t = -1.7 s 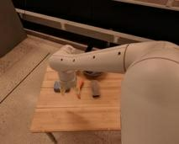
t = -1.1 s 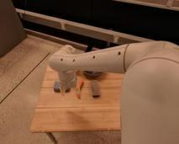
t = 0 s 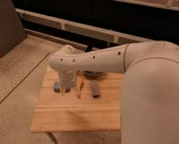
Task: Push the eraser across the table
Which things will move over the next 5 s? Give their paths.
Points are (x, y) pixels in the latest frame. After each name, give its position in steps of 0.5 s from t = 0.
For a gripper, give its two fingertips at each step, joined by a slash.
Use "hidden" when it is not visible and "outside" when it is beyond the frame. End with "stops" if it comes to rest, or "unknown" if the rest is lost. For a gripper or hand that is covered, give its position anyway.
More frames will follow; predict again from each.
robot's right gripper: (62, 95)/(80, 93) (62, 95)/(80, 93) (70, 89)/(86, 90) (81, 84)/(96, 87) (88, 85)/(103, 90) (90, 84)/(105, 89) (85, 84)/(100, 87) (88, 86)/(102, 88) (89, 86)/(103, 88) (87, 87)/(101, 88) (90, 85)/(105, 87)

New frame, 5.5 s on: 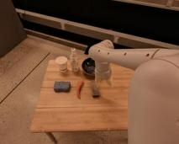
grey-black eraser: (95, 89) (95, 89) (95, 89) (95, 89) (91, 88) (89, 88) stops
robot's right gripper: (96, 86)/(112, 88) (106, 92)/(122, 95) (102, 86)/(117, 90) (96, 83)/(110, 85) (89, 82)/(103, 82) (82, 83)/(97, 85) (79, 89)/(94, 92) (89, 86)/(104, 89) (89, 83)/(104, 85) (85, 83)/(99, 84) (80, 84)/(94, 86)

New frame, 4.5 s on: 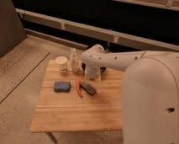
grey-black eraser: (88, 88) (88, 88) (88, 89) (87, 92) (85, 98) (81, 100) (78, 101) (76, 101) stops
red chili pepper: (79, 89) (78, 89) (78, 89) (78, 90) (77, 90) (76, 89) (76, 88) stops
robot's right gripper: (85, 83)/(99, 84) (80, 84)/(94, 86) (79, 87)/(93, 90) (79, 91)/(93, 94) (75, 97)/(90, 99) (70, 100)/(85, 102) (66, 96)/(81, 97) (65, 95)/(80, 95) (71, 98)/(86, 94) (64, 95)/(80, 92) (63, 102)/(77, 98)

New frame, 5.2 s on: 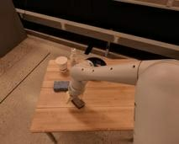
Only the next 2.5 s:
grey-black eraser: (77, 101) (79, 101) (76, 101) (73, 100) (69, 100) (67, 100)
robot's right gripper: (65, 104)/(79, 99) (66, 100)/(81, 95) (61, 100)/(75, 95) (56, 99)/(71, 95) (51, 96)/(66, 91) (45, 101)/(60, 95)

